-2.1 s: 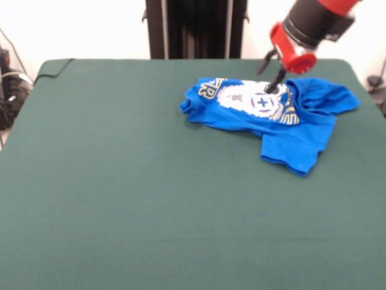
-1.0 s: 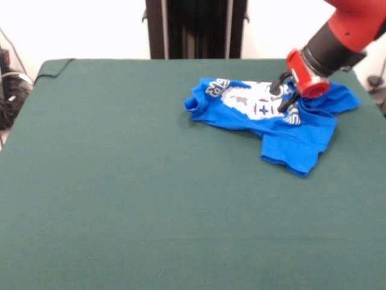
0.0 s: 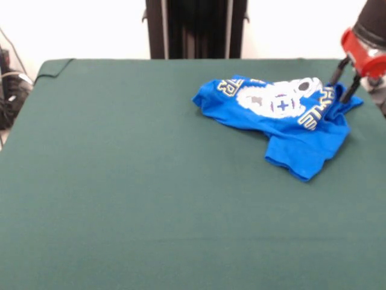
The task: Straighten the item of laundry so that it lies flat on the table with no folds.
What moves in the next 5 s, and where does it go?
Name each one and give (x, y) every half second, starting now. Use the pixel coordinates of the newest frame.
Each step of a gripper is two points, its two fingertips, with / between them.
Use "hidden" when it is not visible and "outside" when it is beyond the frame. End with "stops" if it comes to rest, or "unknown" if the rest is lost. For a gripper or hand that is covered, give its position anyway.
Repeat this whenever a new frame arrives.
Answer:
blue printed T-shirt: (284, 117) (284, 117) (284, 117) (284, 117) (284, 117) (284, 117) (284, 117) (277, 116) (266, 113) (258, 111) (256, 111)
gripper: (341, 99)/(333, 85) (349, 94)/(341, 81) (311, 78)/(303, 64) (263, 58)/(257, 44) (242, 89)/(236, 76) (253, 105)/(246, 92) (243, 110)/(237, 97) (218, 112)/(213, 98) (196, 108)/(193, 94) (132, 81)/(128, 65) (75, 57)/(69, 40)

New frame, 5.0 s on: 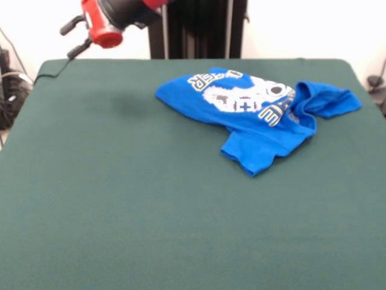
blue printed T-shirt: (256, 111) (256, 111) (256, 111) (256, 111) (256, 111) (256, 111) (256, 111) (256, 110) (251, 108) (234, 105) (204, 98)
gripper: (67, 52)/(62, 35) (78, 41)/(77, 26) (125, 52)/(124, 38) (162, 73)/(160, 59) (186, 87)/(184, 73) (196, 101)/(196, 87) (196, 103)/(197, 89) (197, 104)/(197, 90) (190, 102)/(190, 88) (156, 91)/(155, 76) (125, 77)/(126, 61)

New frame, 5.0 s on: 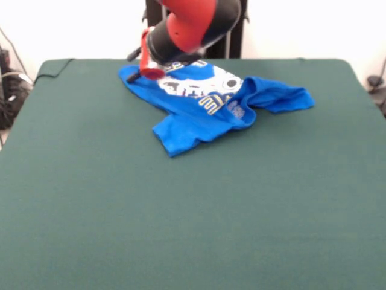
gripper: (125, 77)/(127, 62) (112, 68)/(114, 53) (102, 50)/(104, 35) (99, 23)/(105, 9) (123, 16)/(128, 2) (160, 47)/(162, 32) (181, 77)/(181, 61) (184, 87)/(184, 71) (180, 98)/(181, 82) (179, 112)/(181, 96) (185, 123)/(185, 107)

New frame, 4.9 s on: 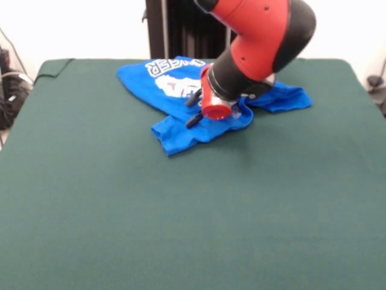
blue printed T-shirt: (201, 98) (201, 98) (201, 98) (194, 105) (182, 115) (175, 119) (173, 119) (171, 121) (163, 129) (157, 133) (151, 133)
gripper: (186, 123)/(186, 107) (186, 123)/(186, 107) (185, 123)/(185, 107) (165, 132)/(165, 117) (126, 142)/(123, 128) (113, 139)/(109, 124) (111, 138)/(106, 123) (107, 141)/(100, 126) (104, 159)/(93, 146) (92, 165)/(79, 152) (79, 158)/(65, 144)

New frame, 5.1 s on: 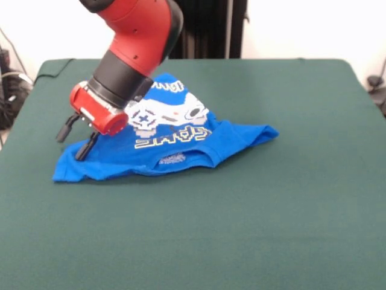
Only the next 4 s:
blue printed T-shirt: (150, 133) (139, 132) stops
gripper: (75, 155)/(62, 142) (34, 132)/(20, 118) outside outside (6, 76)/(2, 62) (34, 89)/(32, 76) (76, 93)/(71, 79) (117, 104)/(110, 90) (131, 112)/(125, 97)

